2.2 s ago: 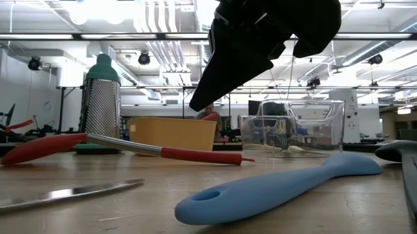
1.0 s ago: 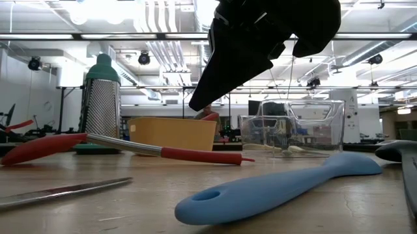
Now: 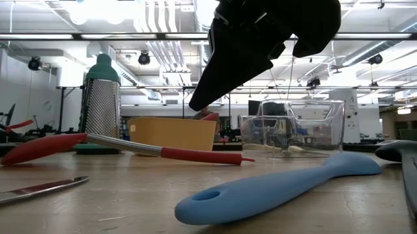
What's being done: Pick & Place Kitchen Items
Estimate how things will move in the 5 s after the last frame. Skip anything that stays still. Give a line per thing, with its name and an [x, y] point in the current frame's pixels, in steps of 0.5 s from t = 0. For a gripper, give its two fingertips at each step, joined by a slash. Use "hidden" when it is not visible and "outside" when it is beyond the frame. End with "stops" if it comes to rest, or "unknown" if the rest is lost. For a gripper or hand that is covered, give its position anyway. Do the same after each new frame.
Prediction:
table knife with orange handle: [35, 191] [35, 191] [35, 191] [35, 191] [41, 192] [42, 192] [34, 181] [36, 97] [90, 27] [153, 32] [249, 34]
robot's right gripper: [194, 106]/[194, 106] [195, 107]/[195, 107] [196, 108]/[196, 108] [198, 110]/[198, 110] [198, 110]/[198, 110] [198, 110]/[198, 110] [198, 110]/[198, 110] [210, 107]/[209, 107] outside outside outside

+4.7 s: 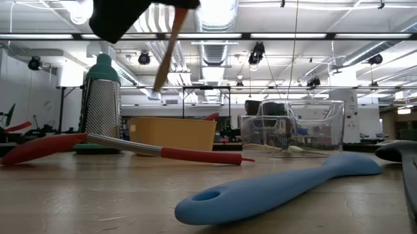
table knife with orange handle: [172, 42] [300, 29] [299, 43] [298, 57] [287, 89] [282, 100] [291, 127] [299, 150] stops
robot's left gripper: outside outside outside [313, 13]/[313, 15] [293, 49]/[295, 51] [284, 63]/[286, 66] [281, 69]/[285, 61] [277, 36]/[278, 23] [214, 44]/[203, 26] [142, 72]/[129, 64] [138, 106]/[127, 108]

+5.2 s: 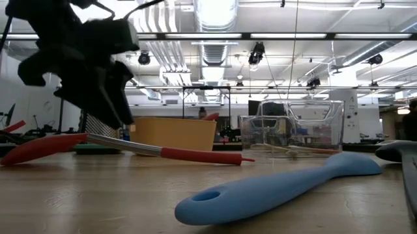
red slotted spoon: [126, 149] [126, 149] [127, 149] [130, 149] [129, 149] [129, 149] [129, 149] [130, 149] [133, 150] [145, 152] [150, 153]
robot's left gripper: [131, 120]/[119, 124] [123, 136]/[112, 141] [118, 142]/[108, 146] [122, 139]/[120, 140] [129, 133]/[126, 134] [140, 130]/[133, 131] [132, 144]/[123, 145] [140, 148]/[132, 150] [140, 145]/[137, 146] [149, 131]/[148, 131] [160, 127]/[153, 125]
robot's right gripper: outside outside outside outside [317, 31]/[317, 31] [328, 50]/[328, 50] [359, 34]/[359, 34] [358, 58]/[357, 59] stops

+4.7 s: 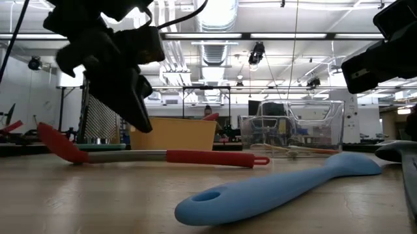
red slotted spoon: [150, 153] [149, 153] [149, 154] [152, 140] [164, 101] [180, 84] [185, 113] [186, 121] [186, 122] [189, 125] [190, 125]
robot's left gripper: [149, 129]/[146, 128] [155, 136]/[147, 135] [162, 162]/[155, 165] [163, 166]/[161, 168] [195, 81]/[196, 81] [199, 67]/[202, 66] [203, 102]/[206, 102] [202, 112]/[205, 112] [203, 112]/[206, 112] [201, 115]/[208, 114] [213, 90]/[219, 87]
robot's right gripper: [357, 59]/[357, 59] [357, 59]/[357, 59] [355, 62]/[355, 63] [355, 65]/[355, 65] [355, 65]/[355, 65] [355, 65]/[355, 65] [356, 66]/[356, 67] [356, 67]/[356, 67] [356, 67]/[356, 67] [357, 69]/[356, 69] [357, 70]/[357, 70]

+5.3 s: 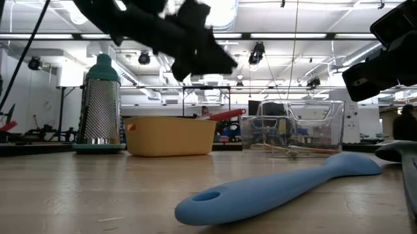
blue silicone spatula: [278, 188] [278, 188] [278, 188] [278, 188] [278, 188] [278, 188] [278, 187] [227, 166] [215, 163] [212, 163] [209, 164]
robot's left gripper: [229, 71]/[234, 65] [231, 29]/[235, 17] [240, 53]/[246, 41] [265, 97]/[277, 90] [299, 135]/[322, 136] [295, 159]/[318, 164] [297, 186]/[320, 195] [232, 185]/[238, 193] [216, 162]/[217, 165] [208, 142]/[209, 143] [256, 147]/[262, 153]

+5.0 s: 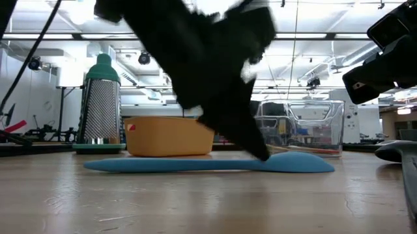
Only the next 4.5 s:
blue silicone spatula: [209, 164] [211, 165] [212, 166] [201, 162] [188, 73] [183, 67] [184, 73] [184, 74] [185, 78] [179, 95]
robot's left gripper: [256, 147]/[262, 153] [229, 170]/[235, 186] [226, 193]/[227, 197] [220, 163]/[220, 165] [210, 72]/[210, 72] [201, 61]/[203, 61] [200, 68]/[202, 68] [200, 68]/[202, 69] [199, 71]/[201, 72] [191, 89]/[193, 90]

